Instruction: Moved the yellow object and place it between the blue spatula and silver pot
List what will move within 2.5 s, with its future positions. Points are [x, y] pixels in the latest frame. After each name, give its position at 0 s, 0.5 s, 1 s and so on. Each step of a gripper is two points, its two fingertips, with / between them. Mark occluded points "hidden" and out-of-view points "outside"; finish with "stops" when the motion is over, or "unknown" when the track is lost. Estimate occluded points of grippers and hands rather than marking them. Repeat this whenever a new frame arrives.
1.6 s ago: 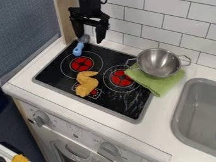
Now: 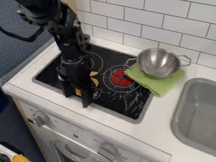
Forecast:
yellow toy chicken wing: [87, 84] [87, 83] [87, 82] [103, 63] [110, 54] [110, 52]
black robot gripper: [67, 97]/[85, 107] [70, 95]/[85, 104] [73, 94]/[86, 100] [90, 73]/[102, 78] [97, 63]/[110, 68] [96, 61]/[113, 66]

